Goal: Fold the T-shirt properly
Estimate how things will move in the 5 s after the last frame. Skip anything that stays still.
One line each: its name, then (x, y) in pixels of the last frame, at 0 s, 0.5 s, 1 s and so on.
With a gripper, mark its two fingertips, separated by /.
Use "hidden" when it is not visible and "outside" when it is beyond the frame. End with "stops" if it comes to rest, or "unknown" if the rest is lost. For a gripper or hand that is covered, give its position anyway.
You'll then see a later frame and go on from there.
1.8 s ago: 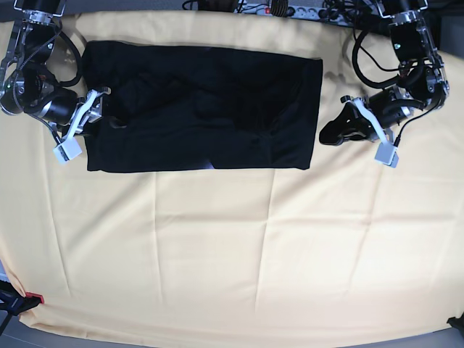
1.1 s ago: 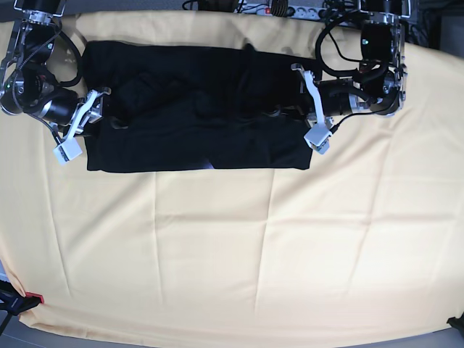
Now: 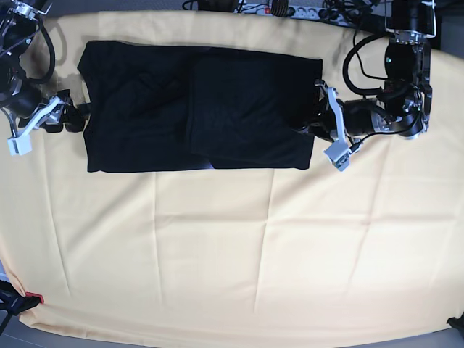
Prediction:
black printed T-shirt: (201, 109) (190, 111) (179, 114) (170, 117) (170, 121) (206, 120) (216, 121) (218, 122) (221, 120) (226, 117) (228, 115)
robot's left gripper: (286, 128)/(286, 127) (290, 127)/(290, 127) (289, 128)/(289, 128) (324, 159)/(324, 158) (320, 135)/(320, 135) (320, 132)/(319, 132) (318, 133)/(318, 133) (318, 131)/(318, 131) (316, 134)/(316, 133) (309, 133)/(309, 133) (247, 64)/(247, 64)
robot's right gripper: (82, 132)/(63, 133) (115, 111)/(105, 113) (114, 118)/(113, 118) (69, 136)/(67, 137) (124, 145)/(122, 147) (228, 125)/(226, 128) (295, 105)/(276, 143) (200, 184)/(198, 185) (242, 122)/(241, 123) (270, 140)/(269, 142) (201, 198)/(200, 199)

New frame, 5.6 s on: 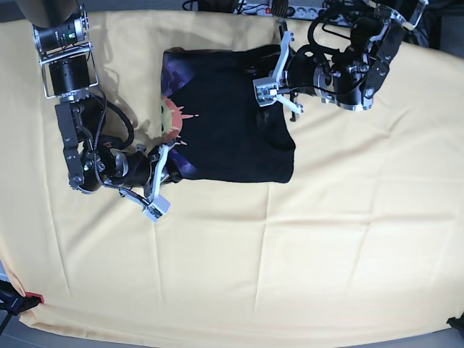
black printed T-shirt: (228, 116) (228, 121) (227, 129) stops
robot's left gripper: (241, 72)/(240, 72) (250, 117)/(250, 117) (260, 165)/(260, 164) (268, 176)/(268, 175) (268, 140)/(268, 140) (287, 156)/(287, 156) (314, 165)/(313, 164) (351, 101)/(350, 101) outside outside outside
robot's right gripper: (188, 165)/(187, 166) (194, 129)/(193, 130) (200, 100)/(199, 102) (169, 131)/(168, 132) (195, 95)/(194, 96) (184, 85)/(183, 86) (169, 94)/(168, 96) (125, 54)/(124, 55) outside outside outside

